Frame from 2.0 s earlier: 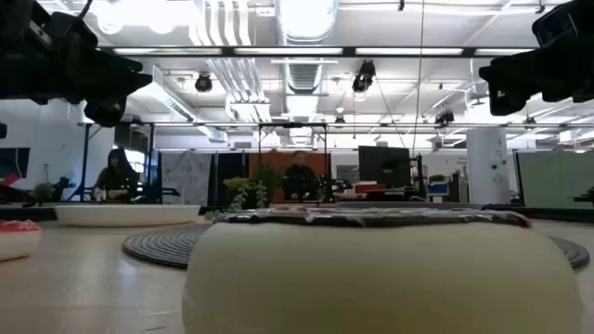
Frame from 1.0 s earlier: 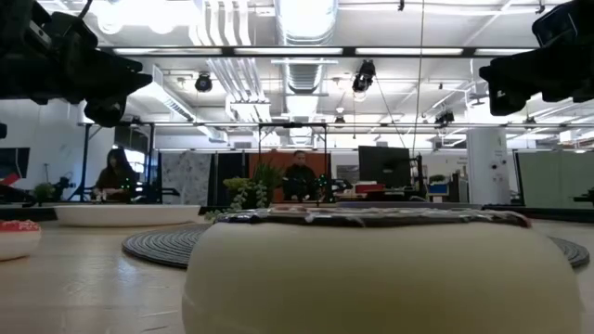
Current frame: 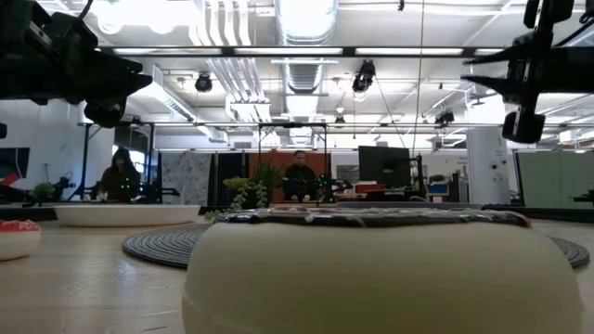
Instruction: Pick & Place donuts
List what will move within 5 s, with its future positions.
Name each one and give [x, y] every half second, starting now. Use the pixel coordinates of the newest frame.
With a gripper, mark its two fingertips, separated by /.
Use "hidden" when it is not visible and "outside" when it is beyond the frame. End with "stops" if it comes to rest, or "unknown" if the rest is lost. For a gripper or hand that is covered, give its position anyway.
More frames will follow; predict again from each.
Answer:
pink frosted donut: hidden hidden hidden hidden hidden hidden [527, 175] [440, 194] [454, 194] [442, 199] [448, 203]
robot's right gripper: [460, 69]/[459, 78] [517, 112]/[522, 131] outside outside outside outside [482, 173]/[483, 173] [443, 210]/[445, 211] [464, 196]/[470, 196] [457, 201]/[463, 201] [469, 173]/[474, 174]

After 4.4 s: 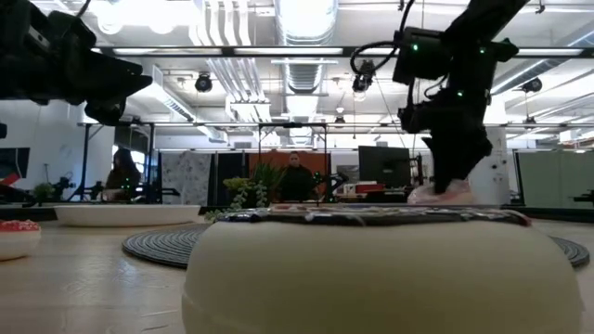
pink frosted donut: [441, 199] [447, 202] [452, 206] [455, 208] [455, 208] [455, 208] [455, 208] [455, 208] [462, 208] stops
white frosted donut: hidden hidden hidden hidden hidden hidden [405, 159] [394, 186] [400, 200] [403, 204] [403, 205]
robot's right gripper: [440, 195]/[447, 197] [464, 180]/[469, 182] outside/[574, 152] outside outside outside [423, 148]/[423, 148] [391, 197]/[393, 197] [398, 184]/[403, 182] [414, 124]/[400, 134] [370, 116]/[354, 137]

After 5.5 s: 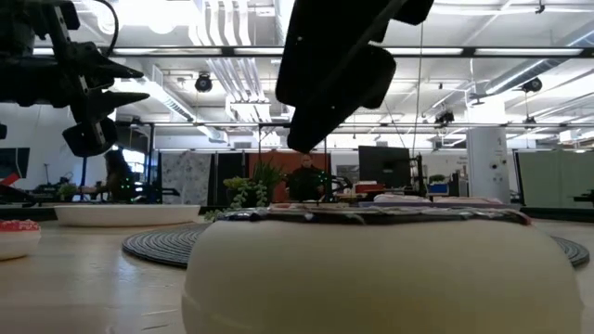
chocolate frosted donut: [382, 280] [382, 280] [382, 280] [381, 281] [414, 176] [441, 134] [425, 175] [415, 188] [413, 192] stops
robot's left gripper: [146, 99]/[144, 85] [146, 99]/[144, 85] [146, 99]/[144, 85] [146, 99]/[144, 85] [146, 99]/[144, 85] [150, 100]/[148, 86] [152, 99]/[151, 85] [158, 106]/[159, 94] [169, 109]/[171, 97] [180, 107]/[182, 95] [182, 99]/[184, 87]
robot's right gripper: [298, 100]/[302, 142] [350, 185]/[335, 199] [362, 220]/[334, 224] [366, 294]/[334, 275] [369, 183]/[368, 185] [439, 139]/[441, 139] [425, 186]/[430, 186] [421, 186]/[431, 181] [420, 185]/[424, 184] [424, 147]/[428, 147] [309, 164]/[316, 166]

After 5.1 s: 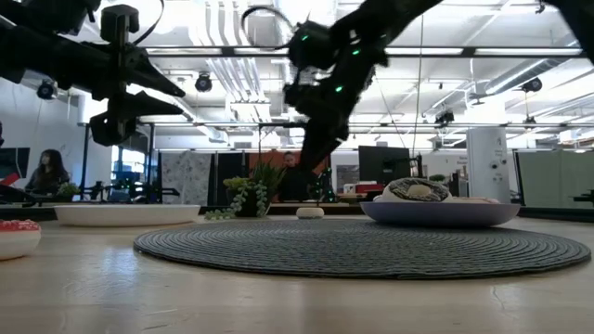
small tan donut: [310, 212] [310, 212] [309, 212] [306, 212] [306, 212] [311, 210] [285, 182] [226, 100] [217, 91] [208, 81] [201, 73]
robot's left gripper: [182, 99]/[184, 87] [182, 99]/[183, 88] [179, 106]/[182, 94] [179, 106]/[182, 95] [179, 108]/[181, 97] [178, 110]/[180, 99] [177, 111]/[180, 99] [181, 78]/[185, 71] [180, 70]/[187, 67] [186, 72]/[199, 74] [189, 67]/[202, 69]
robot's right gripper: [302, 170]/[307, 171] [302, 199]/[307, 197] [311, 208]/[314, 206] [301, 208]/[304, 206] [299, 220]/[301, 218] [309, 215]/[310, 213] [278, 177]/[278, 177] [227, 92]/[227, 92] [221, 72]/[221, 72] [218, 69]/[218, 69] [212, 66]/[212, 66]

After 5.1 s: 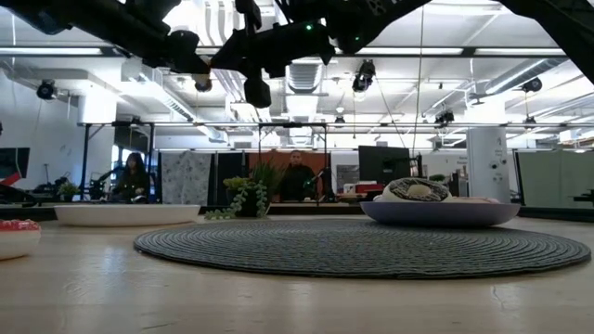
small tan donut: [201, 73] [201, 69] [177, 96] [146, 168] [139, 196] [139, 212] [151, 186] [140, 197] hidden hidden hidden
white plate: [127, 215] [127, 215] [127, 215] [127, 215] [127, 216] [126, 216] [122, 216] [122, 216] [119, 216] [116, 216] [114, 216]
robot's left gripper: [191, 68]/[203, 70] [198, 67]/[201, 68] [176, 96]/[176, 96] [145, 171]/[146, 171] [141, 200]/[141, 200] [147, 212]/[152, 212] [152, 185]/[159, 181] [137, 197]/[143, 194] [138, 189]/[147, 180] [133, 148]/[140, 134] [2, 137]/outside
robot's right gripper: [212, 66]/[212, 66] [212, 66]/[212, 66] [224, 66]/[229, 78] [258, 55]/[268, 72] [258, 64]/[267, 78] [257, 65]/[265, 78] [259, 68]/[267, 81] [262, 77]/[271, 90] stops

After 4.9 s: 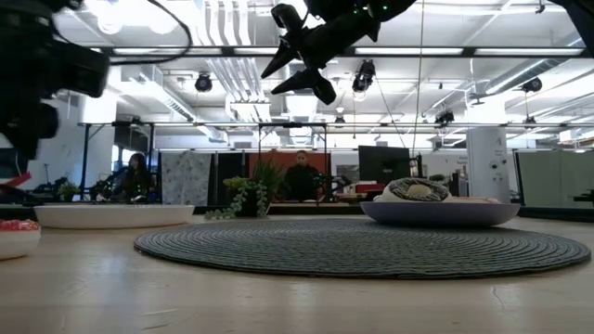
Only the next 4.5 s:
small cream donut: hidden hidden hidden hidden [18, 187] [84, 173] hidden hidden hidden hidden
robot's left gripper: [36, 136]/[37, 114] outside outside outside [12, 141]/[12, 141] [89, 179]/[89, 179] [88, 198]/[93, 196] [87, 168]/[97, 161] outside outside

